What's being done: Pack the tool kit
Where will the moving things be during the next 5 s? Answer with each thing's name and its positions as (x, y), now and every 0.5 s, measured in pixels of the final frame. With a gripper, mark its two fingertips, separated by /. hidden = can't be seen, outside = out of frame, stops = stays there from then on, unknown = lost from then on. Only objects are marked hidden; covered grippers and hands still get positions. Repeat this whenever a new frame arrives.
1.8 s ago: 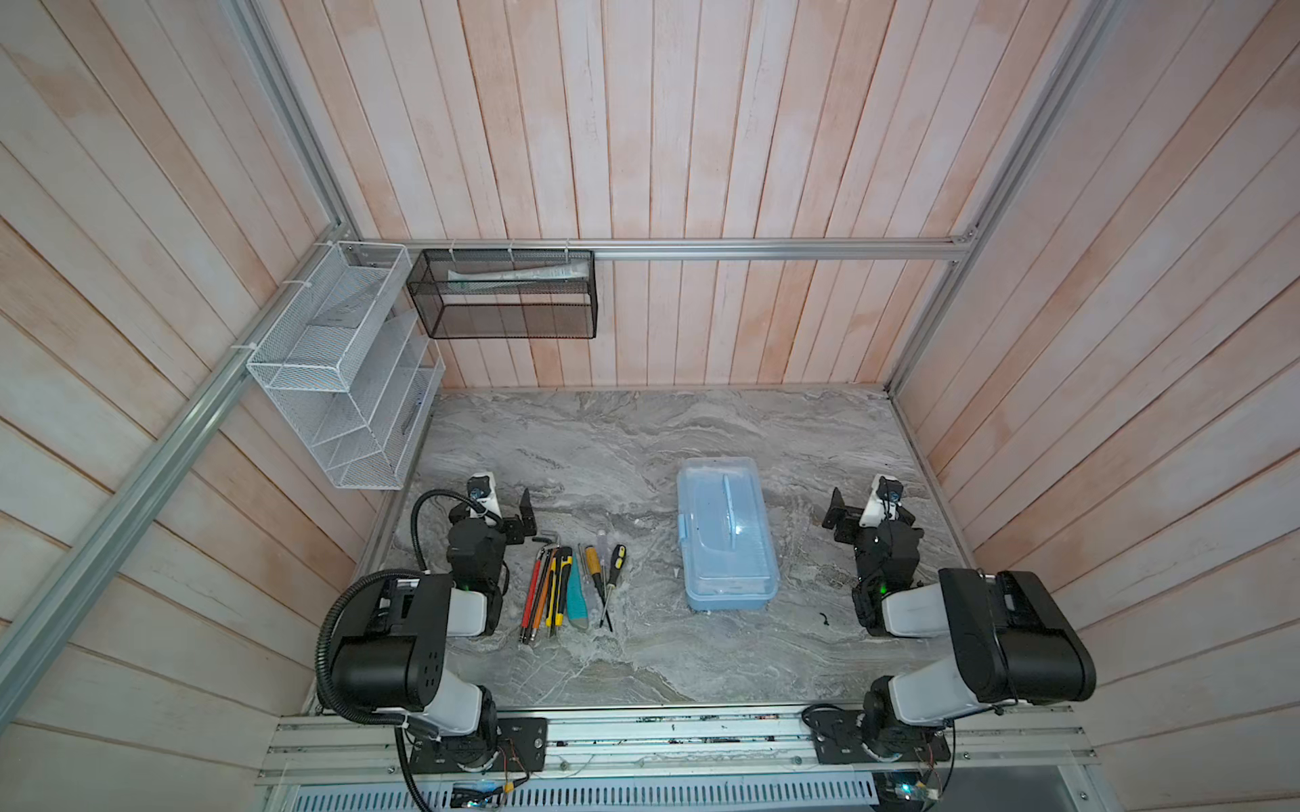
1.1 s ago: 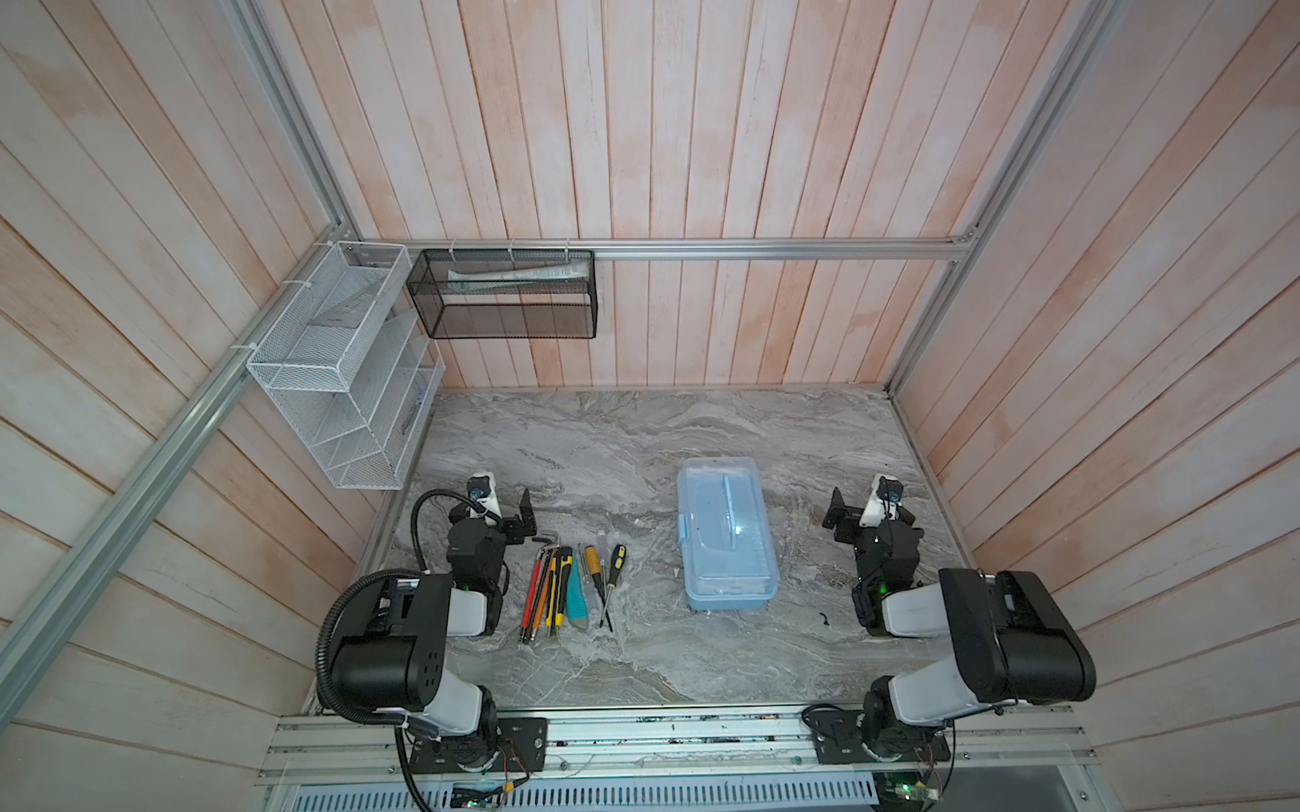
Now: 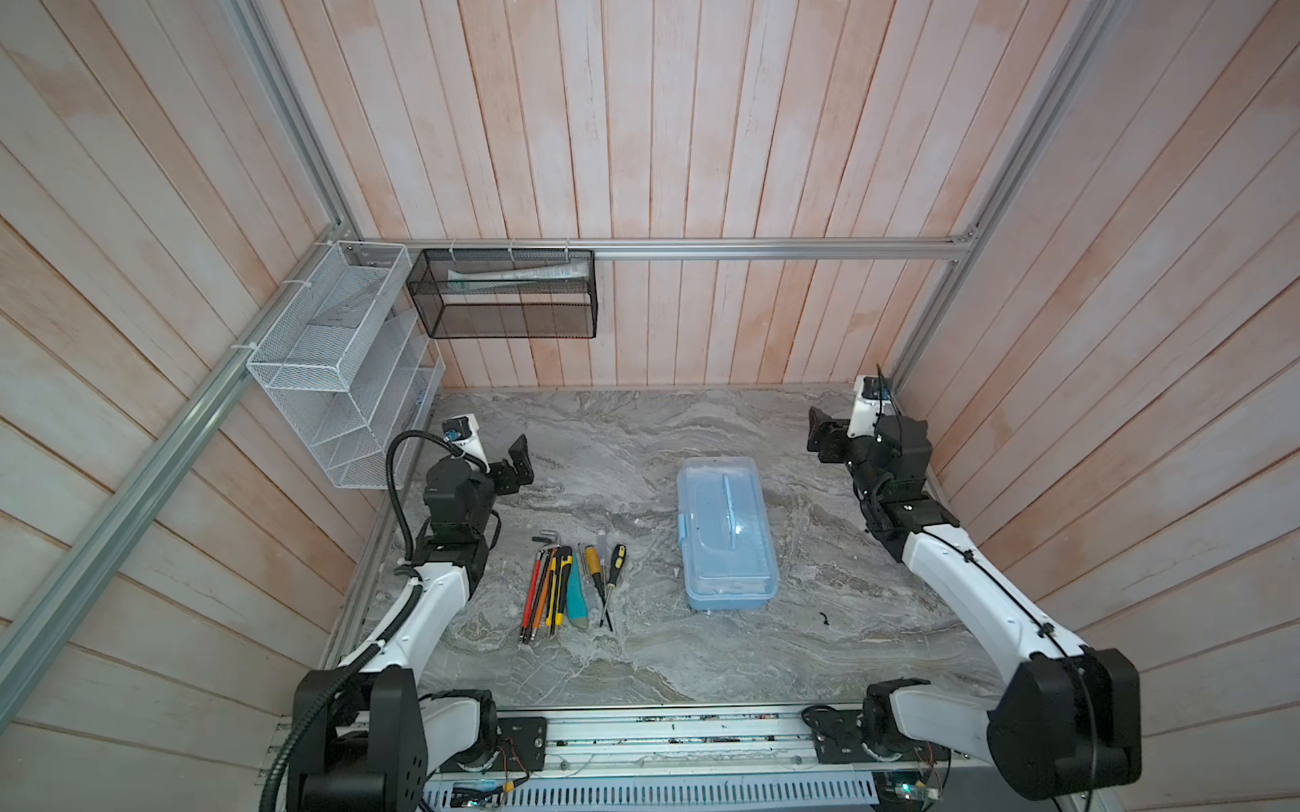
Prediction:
robot's left gripper: (475, 447)/(524, 439) (545, 508)/(584, 501) (562, 514)/(599, 509) (569, 515)/(606, 512) (569, 502)/(606, 501) (580, 485)/(616, 488) (652, 483)/(691, 490) (691, 484)/(729, 486) (705, 477)/(745, 478) (701, 494)/(743, 490) (704, 512)/(743, 504)
robot's right gripper: (812, 411)/(855, 412) (712, 467)/(745, 462) (717, 507)/(737, 503) (728, 509)/(731, 509) (715, 505)/(717, 505) (721, 503)/(723, 504) (774, 507)/(775, 508) (782, 522)/(784, 523) stops

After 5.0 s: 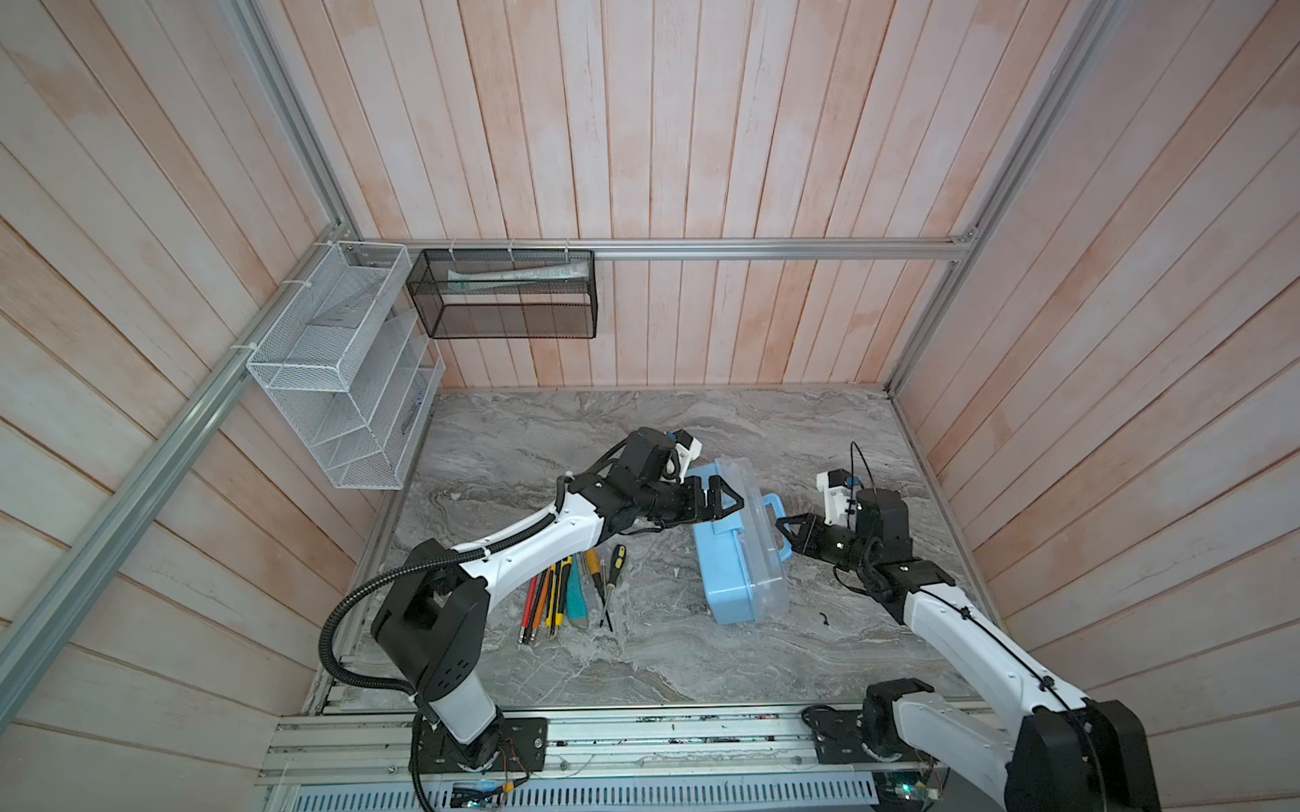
blue toolbox with clear lid: (739, 542) (739, 540) (741, 539) (741, 535) (730, 533) (714, 531) (712, 529) (717, 529) (714, 530) (725, 527) (741, 526)
robot's left gripper: (704, 512)/(743, 504) (713, 517)/(748, 510) (728, 517)/(752, 506) (731, 515)/(754, 506) (722, 498)/(743, 493) (650, 482)/(686, 485) (618, 537)/(656, 531) (627, 539)/(662, 531) (628, 538)/(664, 531) stops
robot's right gripper: (778, 522)/(780, 523) (776, 520)/(778, 521) (774, 521)/(776, 522) (776, 522)/(778, 522) (775, 519)/(777, 519) (761, 493)/(763, 494) (765, 491)/(767, 491) (772, 492)/(774, 493) (768, 491)/(770, 492) (791, 485)/(792, 486) (824, 499)/(833, 504)

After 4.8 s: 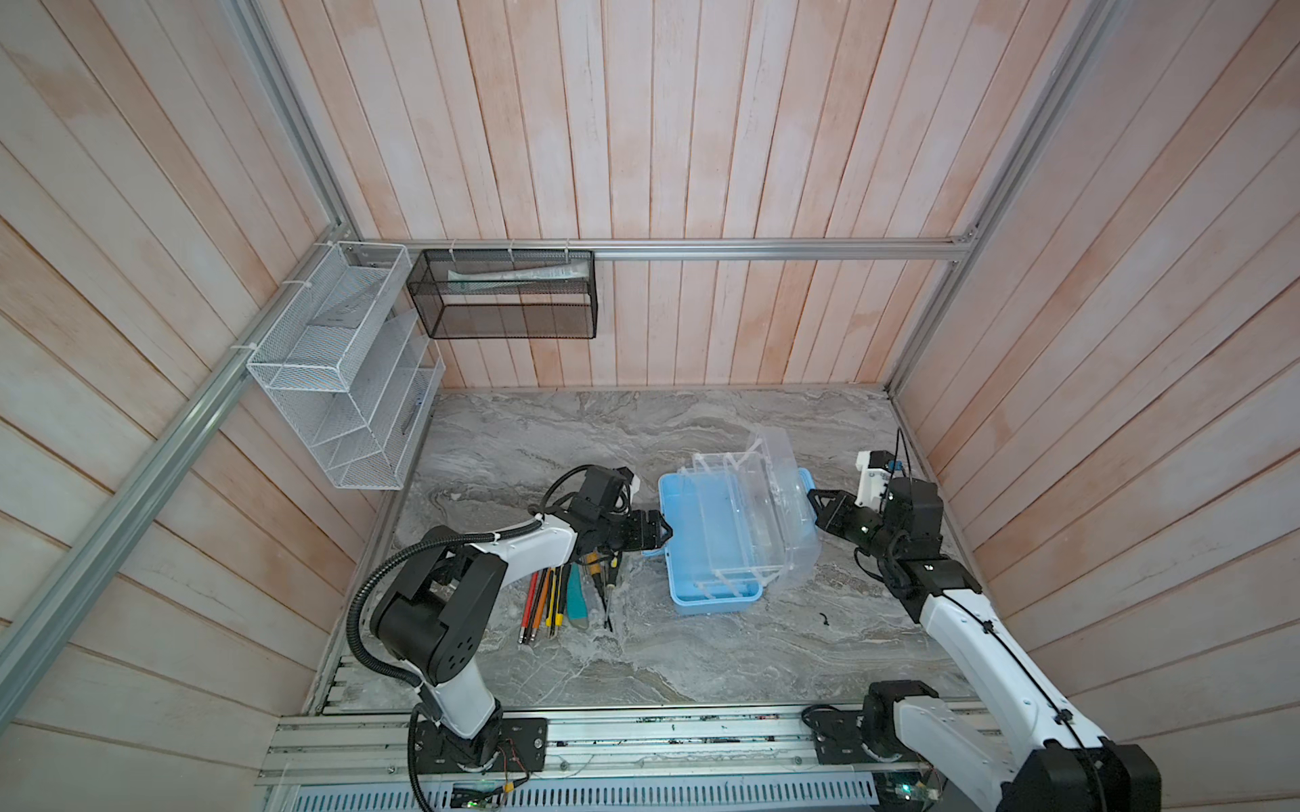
blue toolbox with clear lid: (737, 524) (746, 530) (754, 537) (760, 545) (769, 548) (782, 534) stops
robot's left gripper: (636, 537)/(670, 533) (643, 537)/(674, 534) (657, 541)/(681, 540) (668, 543)/(689, 542) (678, 538)/(698, 536) (684, 535)/(713, 534) (607, 471)/(645, 467) (494, 517)/(536, 495) stops
robot's right gripper: (812, 493)/(814, 494) (829, 511)/(842, 519) (845, 513)/(855, 520) (853, 506)/(869, 517) (834, 490)/(846, 499) (826, 437)/(840, 446) (753, 430)/(776, 432) (627, 547)/(648, 543) (612, 563)/(630, 559) (607, 563)/(625, 559) (608, 561)/(618, 559)

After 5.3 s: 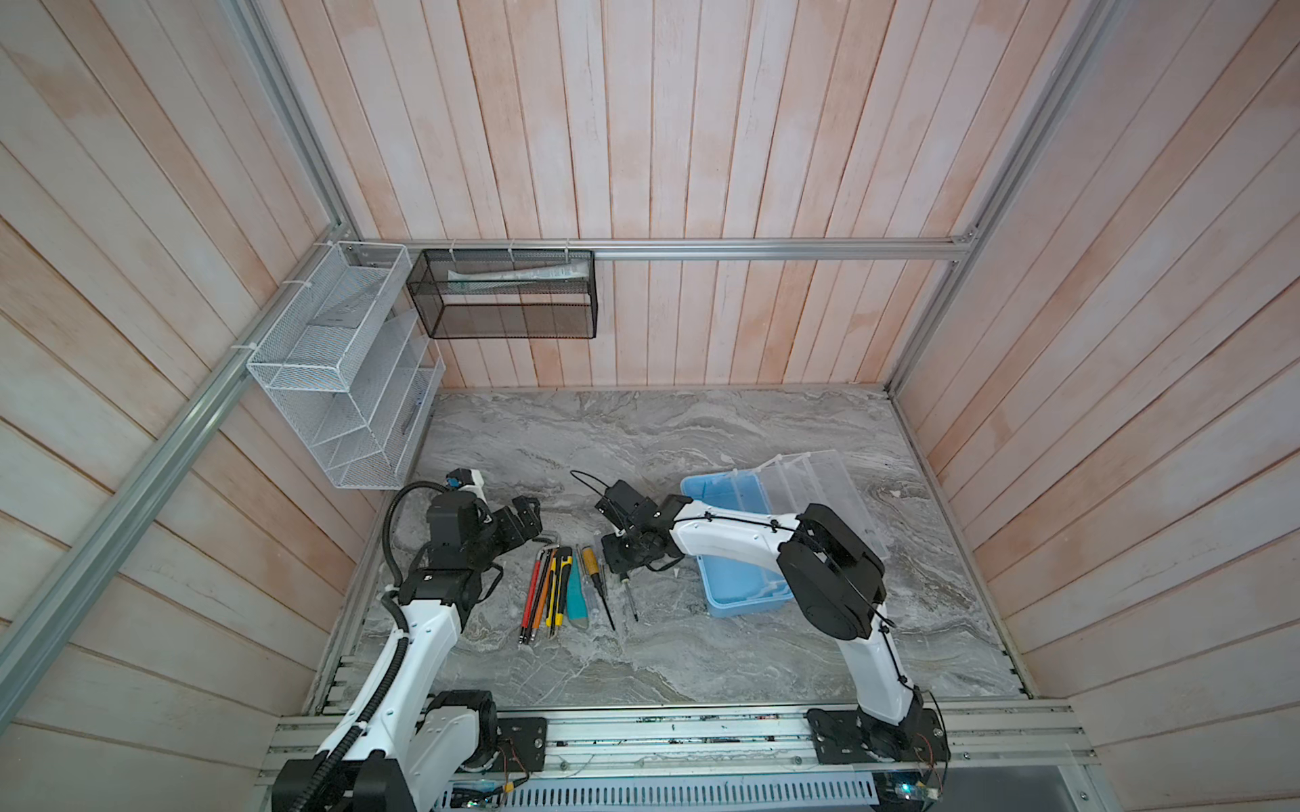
black and yellow screwdriver: (624, 574) (709, 483) (802, 495) (811, 509) stops
small clear screwdriver: (605, 562) (605, 562) (605, 562) (605, 562) (605, 562) (605, 562) (605, 562) (609, 562) (615, 558) (650, 524) (761, 474)
robot's right gripper: (613, 559)/(621, 557) (688, 461)/(697, 460) (794, 465)/(803, 464) (799, 493)/(808, 491) (787, 475)/(808, 470) (633, 524)/(651, 516) (597, 536)/(612, 529) (587, 544)/(600, 538) (594, 539)/(599, 537) (622, 496)/(627, 494) (750, 439)/(755, 438)

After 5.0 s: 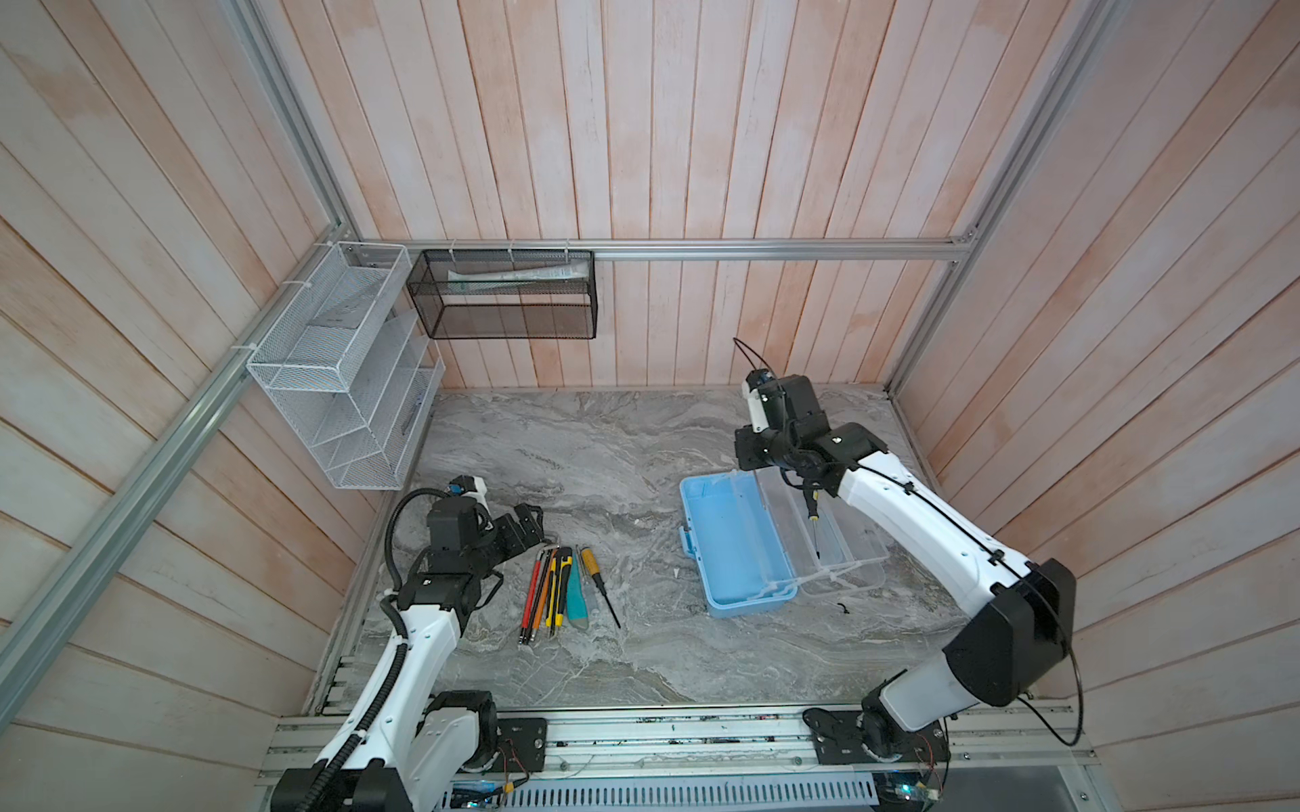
orange-handled screwdriver: (597, 581) (597, 581) (597, 581) (597, 581) (597, 581) (597, 581) (600, 581) (611, 569) (653, 528) (812, 485) (837, 495)
small clear screwdriver: (760, 473) (783, 494) (806, 515) (809, 521) (808, 522) hidden hidden hidden (808, 522) stops
robot's right gripper: (740, 441)/(746, 440) (811, 479)/(816, 478) (801, 493)/(815, 491) (770, 475)/(787, 472) (645, 539)/(658, 531) (588, 561)/(600, 552) (580, 566)/(590, 558) (584, 562)/(590, 558) (622, 510)/(629, 507) (800, 451)/(809, 449) (838, 474)/(847, 473)

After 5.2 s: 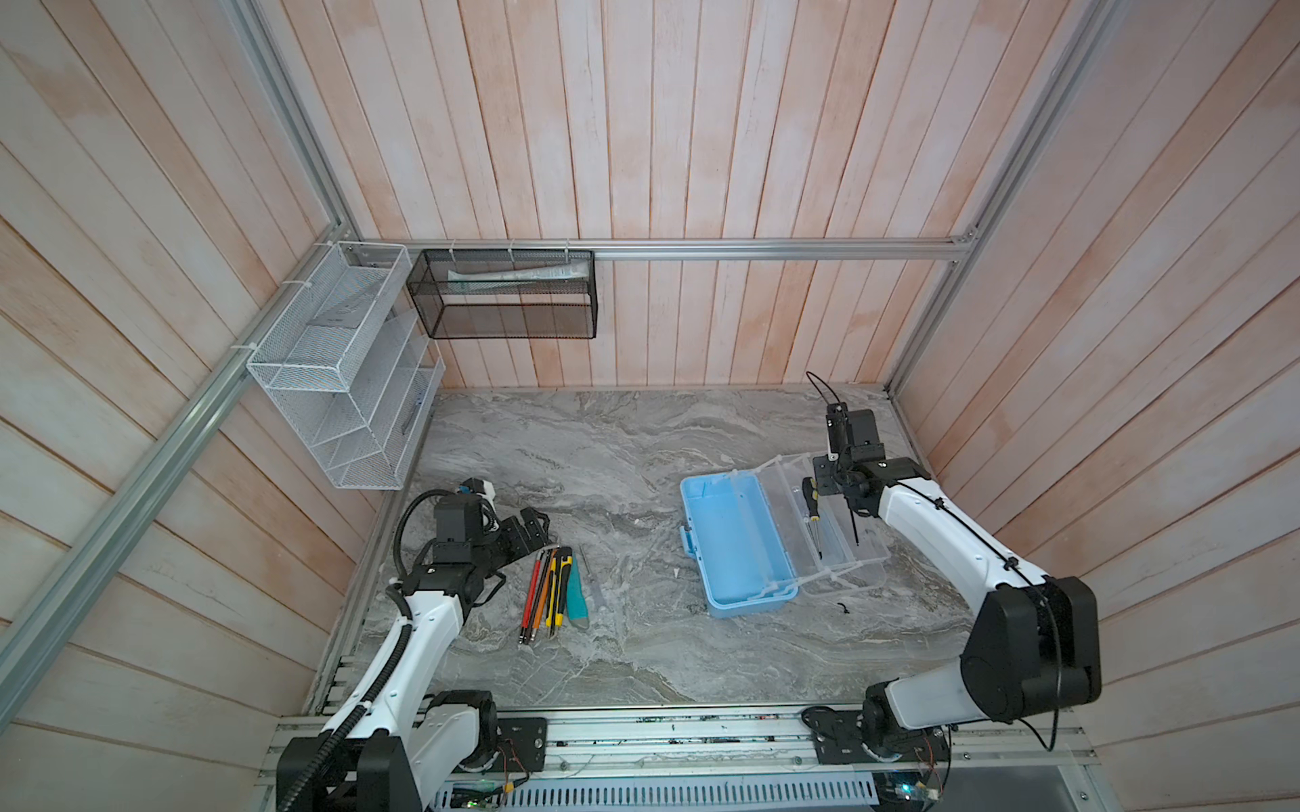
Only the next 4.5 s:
robot's right gripper: (837, 468)/(846, 467) (823, 472)/(842, 469) (667, 497)/(687, 485) (595, 583)/(612, 570) (581, 587)/(596, 576) (591, 583)/(599, 576) (623, 564)/(625, 562) (723, 477)/(726, 476) (835, 494)/(839, 494) (839, 507)/(843, 507)

